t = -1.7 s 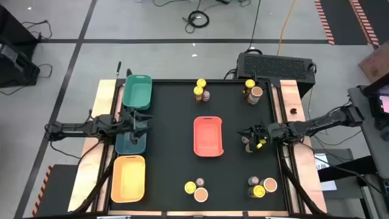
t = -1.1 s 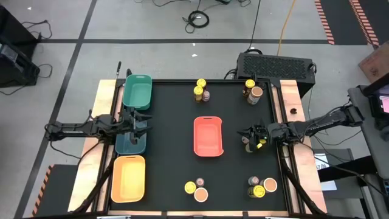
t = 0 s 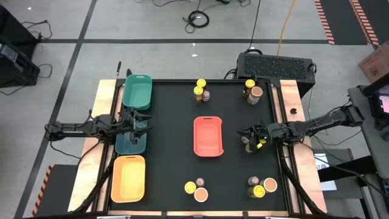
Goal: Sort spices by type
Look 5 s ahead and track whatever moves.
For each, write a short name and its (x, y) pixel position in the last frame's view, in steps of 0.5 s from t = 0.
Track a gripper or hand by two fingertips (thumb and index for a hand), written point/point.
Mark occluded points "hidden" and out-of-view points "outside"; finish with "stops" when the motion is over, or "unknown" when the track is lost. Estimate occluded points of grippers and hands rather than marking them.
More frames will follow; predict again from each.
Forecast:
left gripper: (153, 117)/(152, 128) (153, 117)/(152, 128) (153, 117)/(152, 128) (152, 115)/(151, 124) (149, 110)/(149, 120) (143, 104)/(145, 116) (145, 99)/(147, 111) (143, 95)/(148, 106) (134, 89)/(142, 96) (127, 86)/(134, 94) (122, 85)/(128, 92)
right gripper: (237, 132)/(239, 134) (237, 132)/(239, 134) (237, 132)/(239, 134) (237, 131)/(239, 133) (237, 125)/(239, 127) (237, 116)/(239, 117) (226, 99)/(229, 101) (211, 99)/(213, 103) (203, 98)/(204, 104) (200, 93)/(202, 100) (198, 89)/(200, 97)

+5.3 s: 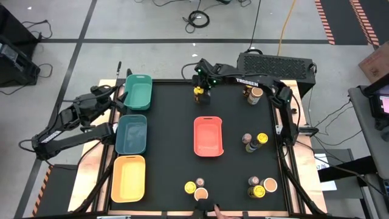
yellow-capped brown spice jar: (198, 94) (198, 94) (198, 94) (195, 96) (197, 106) (205, 121) (208, 127) (209, 126) (210, 126) stops
right gripper: (198, 89)/(199, 98) (198, 89)/(199, 98) (197, 89)/(199, 97) (194, 91)/(196, 98) (196, 101)/(199, 108) (203, 115)/(207, 122) (207, 121)/(210, 127) (208, 121)/(211, 128) (208, 121)/(211, 128) (210, 120)/(213, 127) (211, 119)/(214, 127)

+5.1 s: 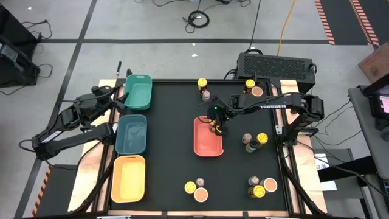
left gripper: (123, 85)/(129, 92) (123, 85)/(129, 92) (123, 85)/(129, 93) (123, 85)/(130, 93) (136, 94)/(141, 102) (147, 100)/(151, 109) (157, 107)/(160, 117) (162, 112)/(164, 123) stops
right gripper: (211, 119)/(214, 127) (211, 118)/(214, 128) (206, 118)/(210, 127) (200, 117)/(205, 126) (215, 127)/(219, 136) (234, 127)/(237, 137) (251, 126)/(254, 136) (257, 131)/(260, 141) (257, 132)/(260, 142) stops

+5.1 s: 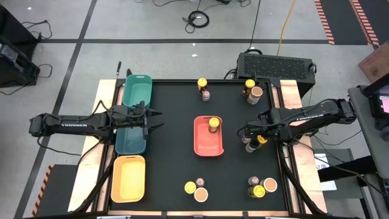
yellow-capped red spice jar: (260, 141) (260, 141) (260, 141) (260, 141) (258, 140) (253, 134) (233, 127) (210, 122) (202, 120) stops
right gripper: (258, 134)/(261, 144) (259, 134)/(262, 144) (259, 135)/(262, 144) (260, 136)/(262, 143) (259, 135)/(261, 142) (255, 129)/(258, 136) (237, 121)/(240, 128) (214, 115)/(217, 122) (204, 114)/(208, 120) (201, 115)/(206, 121) (201, 116)/(206, 122)

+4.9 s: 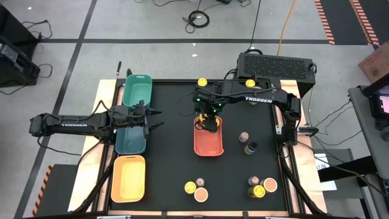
right gripper: (201, 116)/(206, 122) (201, 116)/(206, 122) (200, 119)/(206, 123) (199, 119)/(206, 124) (199, 121)/(206, 125) (198, 122)/(207, 125) (196, 121)/(208, 124) (195, 112)/(207, 116) (194, 94)/(204, 98) (199, 75)/(206, 82) (198, 79)/(206, 86)
human hand: outside outside outside outside outside outside outside outside outside (214, 212)/(221, 200) (216, 204)/(216, 186)

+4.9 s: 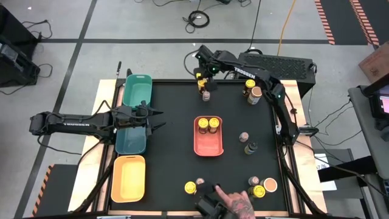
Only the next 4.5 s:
yellow-capped red spice jar: (202, 86) (202, 86) (202, 86) (202, 86) (201, 84) (200, 82) (196, 98) (200, 119) (201, 126) (202, 133)
right gripper: (198, 78)/(206, 86) (198, 80)/(206, 87) (198, 81)/(205, 88) (199, 82)/(204, 87) (198, 79)/(204, 85) (197, 77)/(202, 82) (194, 93)/(200, 98) (197, 114)/(203, 119) (199, 121)/(205, 126) (200, 128)/(206, 134)
human hand: (216, 204)/(216, 186) (215, 204)/(215, 186) (214, 203)/(213, 186) (214, 204)/(215, 189) (214, 204)/(215, 189) (215, 210)/(216, 195) outside outside outside outside

